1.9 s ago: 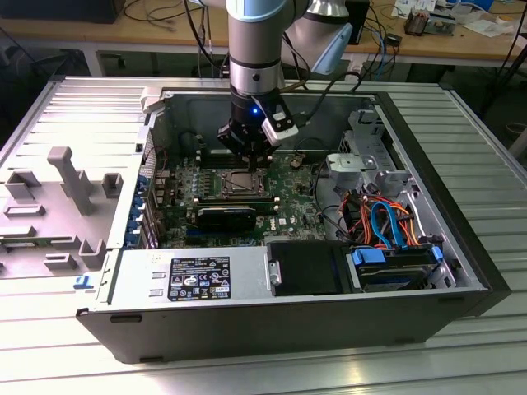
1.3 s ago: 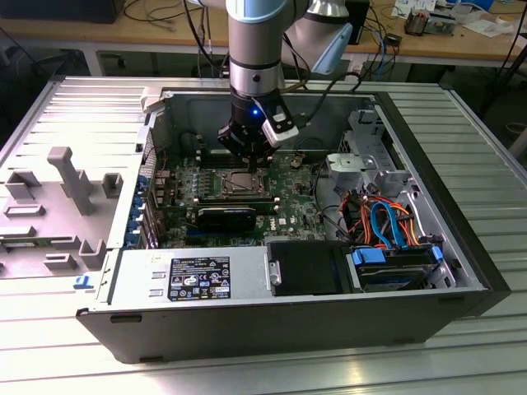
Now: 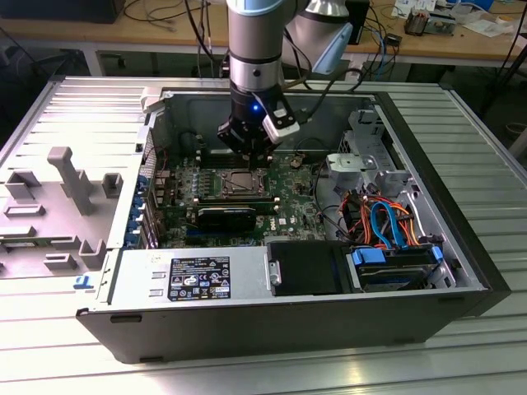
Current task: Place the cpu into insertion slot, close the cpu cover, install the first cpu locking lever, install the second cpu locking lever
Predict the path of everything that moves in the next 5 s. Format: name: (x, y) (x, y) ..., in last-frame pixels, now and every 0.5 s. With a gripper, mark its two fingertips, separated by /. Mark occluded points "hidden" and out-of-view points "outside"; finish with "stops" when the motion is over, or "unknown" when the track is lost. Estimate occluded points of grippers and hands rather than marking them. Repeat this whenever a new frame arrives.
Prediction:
gripper: (253, 168)/(252, 168) (253, 166)/(253, 166) (253, 166)/(253, 166) (253, 168)/(253, 168) (253, 167)/(253, 167) (255, 176)/(254, 176) (255, 179)/(255, 179) (255, 179)/(255, 179) (255, 177)/(255, 177) (256, 181)/(255, 181) (253, 182)/(253, 182)

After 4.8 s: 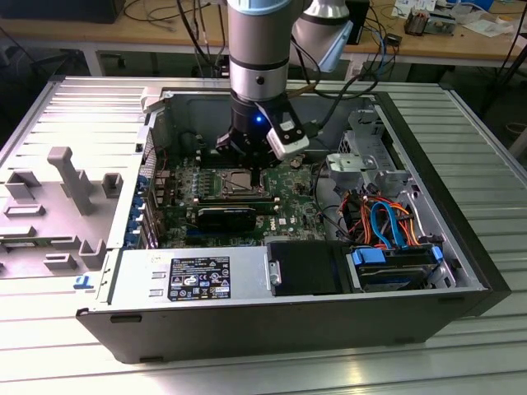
gripper: (255, 182)/(255, 182) (251, 182)/(250, 182) (242, 184)/(242, 184) (237, 185)/(237, 185) (236, 185)/(236, 185) (235, 186)/(235, 186) (234, 187)/(234, 187) (232, 189)/(232, 189) (231, 191)/(230, 191) stops

